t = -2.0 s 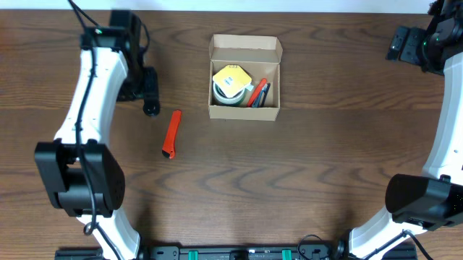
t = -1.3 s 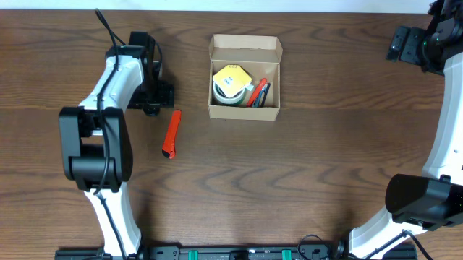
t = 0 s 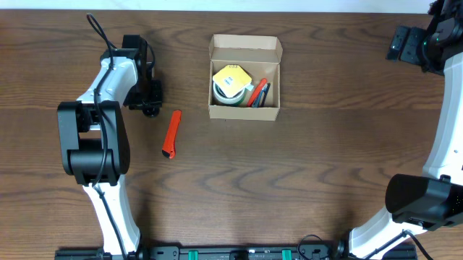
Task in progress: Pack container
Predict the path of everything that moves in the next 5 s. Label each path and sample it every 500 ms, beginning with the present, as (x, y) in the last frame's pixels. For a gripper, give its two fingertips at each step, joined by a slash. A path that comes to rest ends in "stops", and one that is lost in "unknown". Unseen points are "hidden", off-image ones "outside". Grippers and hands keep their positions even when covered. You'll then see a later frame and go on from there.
black correction tape dispenser: (151, 103) (150, 84) (159, 57) hidden hidden hidden (268, 97) stops
robot's left gripper: (144, 108)/(157, 106) (146, 102)/(159, 100) (152, 62)/(167, 60) (229, 65)/(245, 67) (258, 82)/(272, 84) (260, 87)/(273, 90) (259, 94)/(271, 97) (252, 92)/(272, 97) (231, 57)/(256, 65) (173, 61)/(198, 67) (151, 122)/(176, 126)

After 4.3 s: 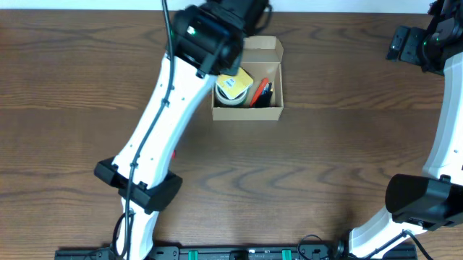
red box cutter: (171, 134) (171, 134) (171, 134) (171, 134) (172, 134) (173, 125) (181, 86) (212, 72) (225, 81) (238, 89) (246, 96)
robot's left gripper: (196, 49)/(222, 56) (134, 105)/(159, 108) (161, 130)/(183, 135) (159, 138)/(179, 142) (164, 139)/(175, 141) (169, 140)/(172, 140) (169, 84)/(173, 85) (217, 76)/(220, 78) (237, 81)/(238, 85) (240, 90)/(240, 93) (242, 91)/(242, 94)

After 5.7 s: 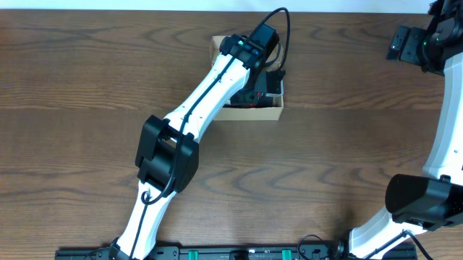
robot's left gripper: (243, 86)/(243, 102) (243, 61)/(247, 79) (145, 5)/(164, 24) (100, 52)/(109, 51) (152, 60)/(152, 60) (172, 65)/(172, 65) (201, 56)/(201, 56) (198, 55)/(198, 55) (201, 58)/(201, 58) (210, 50)/(210, 50) (212, 50)/(212, 49)
robot's right gripper: (394, 50)/(436, 62) (394, 50)/(436, 62) (394, 50)/(436, 62) (391, 39)/(405, 45) (331, 61)/(331, 61) (303, 69)/(303, 69) (289, 64)/(289, 64) (287, 60)/(287, 60) (282, 68)/(282, 68) (282, 60)/(282, 60) (278, 56)/(278, 56)

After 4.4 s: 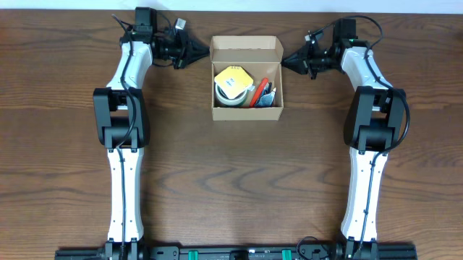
cardboard box with hinged lid: (247, 79) (247, 77) (247, 71) (247, 71) (247, 76) (246, 81) (245, 86) (245, 89) stops
robot's left gripper: (208, 52)/(208, 52) (212, 50)/(212, 49) (212, 46)/(212, 45) (216, 38)/(216, 37) (221, 33)/(221, 33) (212, 37)/(213, 37) (201, 63)/(201, 62) (212, 78)/(213, 78) (207, 87)/(207, 87) (210, 98)/(211, 98) (213, 98)/(214, 98)
robot's right gripper: (282, 63)/(282, 63) (279, 57)/(279, 57) (274, 48)/(274, 48) (272, 48)/(272, 48) (278, 40)/(278, 40) (275, 45)/(275, 45) (272, 54)/(272, 54) (274, 77)/(274, 77) (275, 98)/(275, 98) stops

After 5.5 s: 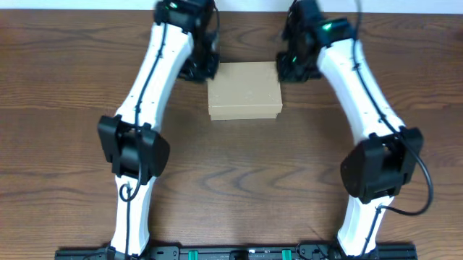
robot's left gripper: (202, 82)/(202, 82) (137, 51)/(143, 51) (103, 51)/(146, 51) stops
robot's right gripper: (285, 78)/(285, 78) (350, 20)/(350, 20) (336, 13)/(378, 18) (336, 13)/(379, 18) (336, 13)/(379, 18) (337, 12)/(380, 17) (352, 53)/(400, 58) (342, 137)/(386, 141) (338, 130)/(380, 134) (334, 146)/(373, 149) (331, 151)/(369, 154)

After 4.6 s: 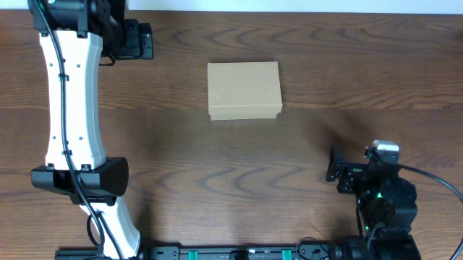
robot's left gripper: (103, 51)/(146, 51) (103, 51)/(146, 51) (103, 51)/(146, 51) (103, 51)/(146, 51) (103, 51)/(146, 51) (103, 51)/(146, 51) (88, 13)/(136, 12) (74, 15)/(126, 12) (59, 63)/(112, 57) (74, 105)/(122, 99) (82, 122)/(127, 116)
robot's right gripper: (334, 146)/(373, 149) (330, 152)/(368, 155) (328, 154)/(365, 156) stops

